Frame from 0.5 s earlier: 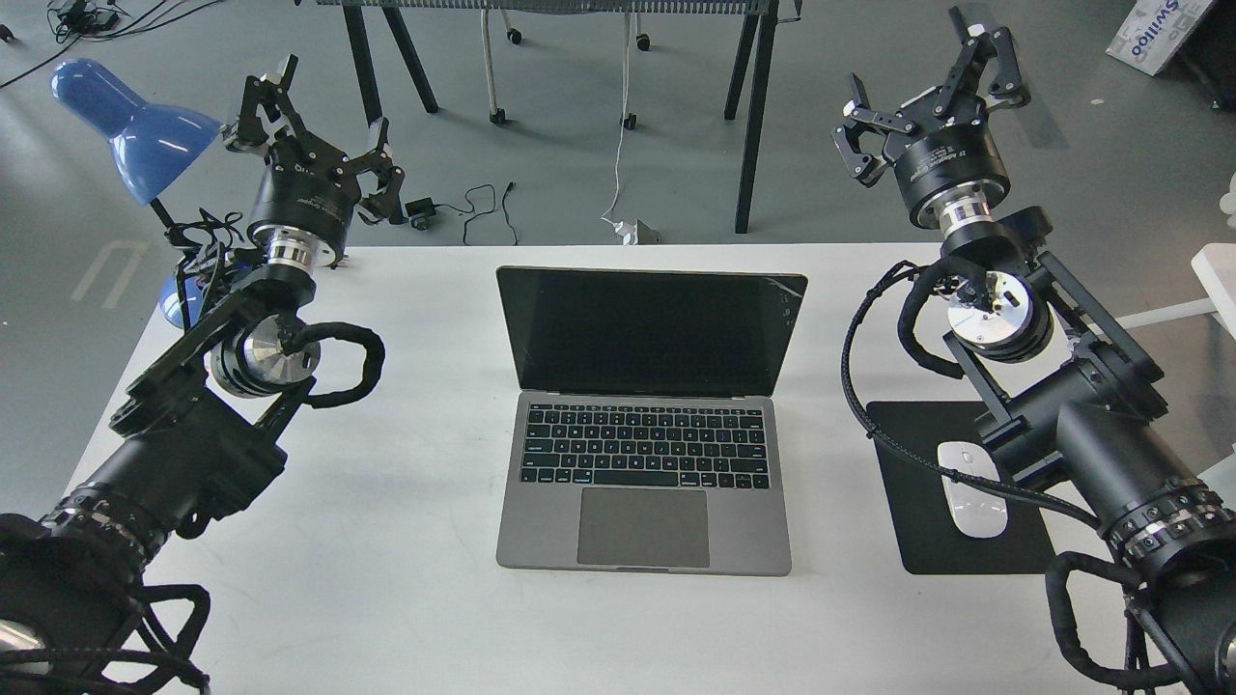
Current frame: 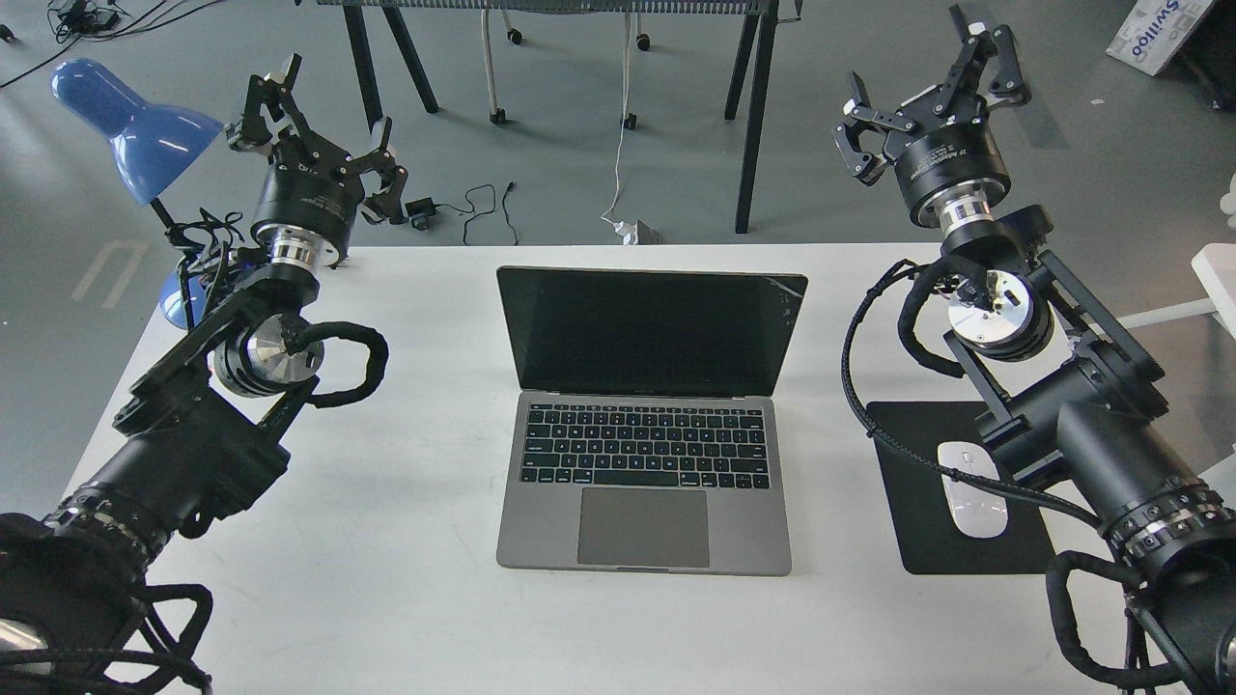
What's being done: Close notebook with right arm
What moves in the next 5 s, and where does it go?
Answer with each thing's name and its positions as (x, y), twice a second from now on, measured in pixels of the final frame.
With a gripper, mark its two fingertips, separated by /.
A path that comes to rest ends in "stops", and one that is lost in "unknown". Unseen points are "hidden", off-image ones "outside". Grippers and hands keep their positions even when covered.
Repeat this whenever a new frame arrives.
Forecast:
gray laptop: (647, 421) (647, 421) (647, 421) (647, 421) (647, 421) (647, 421) (647, 424) (647, 427) (647, 438) (645, 468) (645, 480)
robot's right gripper: (954, 7)/(857, 68) (863, 9)/(798, 90) (799, 52)/(767, 139) (778, 105)/(761, 187) (759, 130)/(758, 209) (744, 131)/(749, 210) (716, 144)/(728, 220) (688, 182)/(717, 247) (650, 229)/(690, 283) (624, 326)/(676, 361) (631, 440)/(690, 454)

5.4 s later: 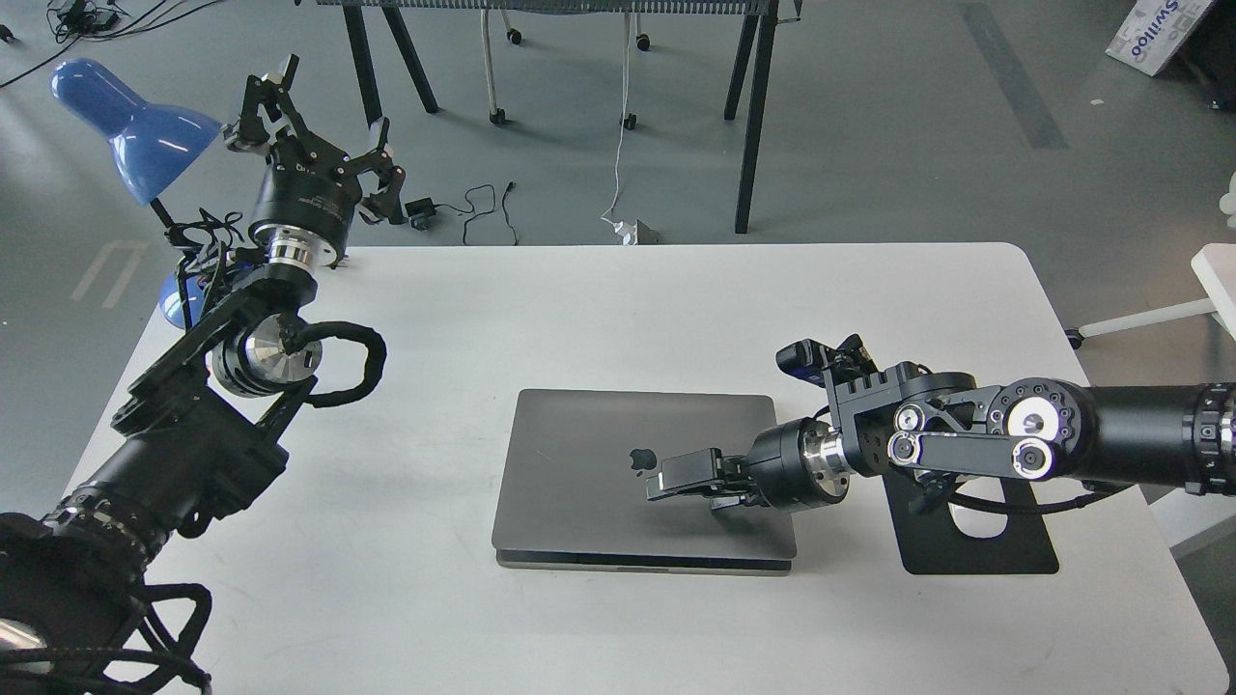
robot's right gripper: (651, 492)/(711, 503) (664, 519)/(725, 524) (662, 525)/(723, 527) (642, 336)/(699, 356) outside/(765, 70) outside/(881, 22) outside/(853, 63) outside/(842, 59) outside/(838, 55) outside/(832, 47) unknown

